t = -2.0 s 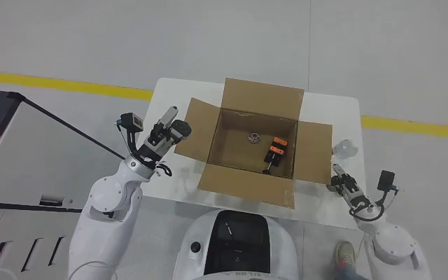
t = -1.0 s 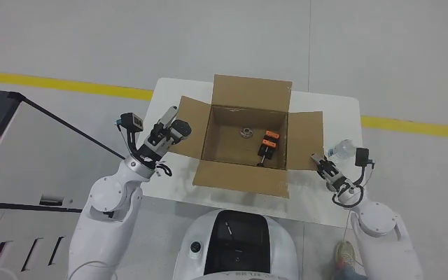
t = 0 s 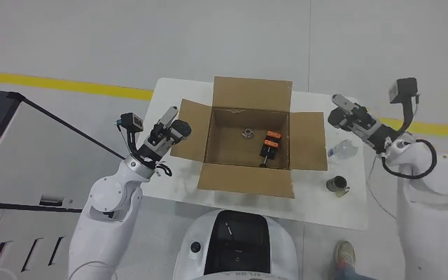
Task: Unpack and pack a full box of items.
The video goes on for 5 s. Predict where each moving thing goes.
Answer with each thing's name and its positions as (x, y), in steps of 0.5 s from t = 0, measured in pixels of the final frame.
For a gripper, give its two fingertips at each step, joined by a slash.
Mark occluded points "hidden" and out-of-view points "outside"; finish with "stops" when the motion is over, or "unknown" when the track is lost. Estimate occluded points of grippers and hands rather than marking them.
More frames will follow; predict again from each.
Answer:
open cardboard box: (249, 138) (249, 138) (249, 138) (249, 138) (249, 138) (249, 138) (248, 140) (247, 141) (247, 144) stops
right gripper: (334, 97)/(331, 111) (272, 83)/(274, 93) (236, 125)/(242, 125) (230, 137)/(238, 132) (234, 142)/(242, 132) (239, 148)/(245, 133) (241, 153)/(246, 137) (243, 158)/(248, 141) (247, 164)/(250, 145) (250, 170)/(253, 151) (256, 164)/(258, 146)

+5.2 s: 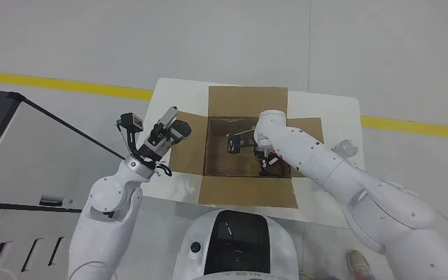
open cardboard box: (248, 147) (251, 145) (254, 143) (257, 142) (259, 140) stops
black and orange vise: (270, 154) (273, 153) (275, 152) (278, 151) (281, 150) stops

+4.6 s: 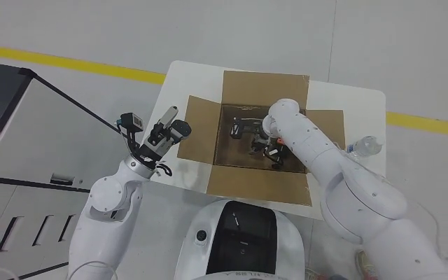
right gripper: (251, 153)/(260, 138) (257, 150)/(262, 136) (253, 154)/(260, 139) (255, 152)/(262, 137) (257, 148)/(262, 135) (257, 146)/(261, 136) (255, 147)/(260, 137) (254, 148)/(258, 138) (253, 148)/(257, 139) (252, 147)/(256, 139) (251, 142)/(255, 134)

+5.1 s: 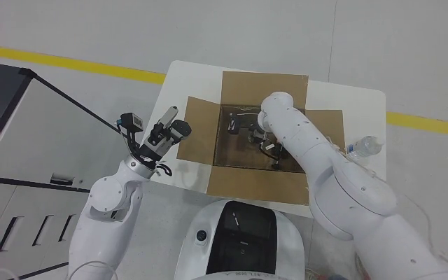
round metal flange: (253, 138) (251, 130) (249, 130) (249, 130) (267, 129) (289, 143) (312, 158) (335, 172) (341, 203) (339, 208) (334, 201)
right gripper: (251, 141)/(255, 134) (249, 134)/(253, 126) (246, 134)/(251, 126) (246, 134)/(251, 126) (265, 132)/(269, 125) (287, 146)/(291, 139) (309, 161)/(314, 154) (332, 175)/(337, 168) (338, 206)/(343, 199) (336, 211)/(341, 204) (331, 205)/(336, 197)

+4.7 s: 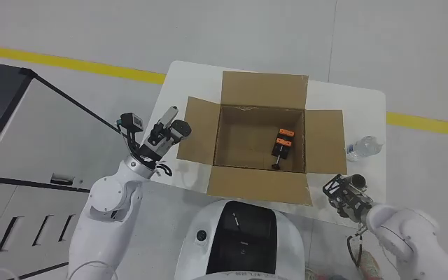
round metal flange: (336, 204) (333, 200) (329, 196) (327, 193) stops
right gripper: (333, 206)/(338, 199) (330, 203)/(335, 196) (327, 200)/(331, 192) (324, 198)/(329, 188) (323, 196)/(329, 184) (346, 191)/(347, 177) (353, 180)/(351, 165) (304, 146)/(304, 134) (280, 138)/(281, 126) (271, 148)/(274, 134) (262, 158)/(267, 142)

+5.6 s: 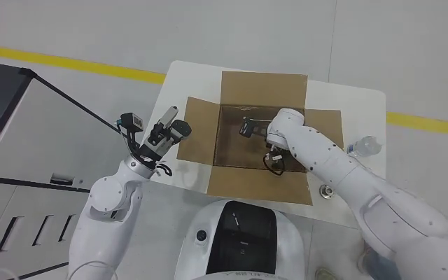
right gripper: (272, 153)/(277, 138) (272, 155)/(279, 139) (274, 155)/(280, 140) (272, 153)/(278, 138) (271, 150)/(278, 136) (275, 153)/(282, 139) (276, 154)/(283, 141) (276, 155)/(284, 142) (274, 154)/(282, 141) (275, 155)/(283, 143) (275, 158)/(283, 146)

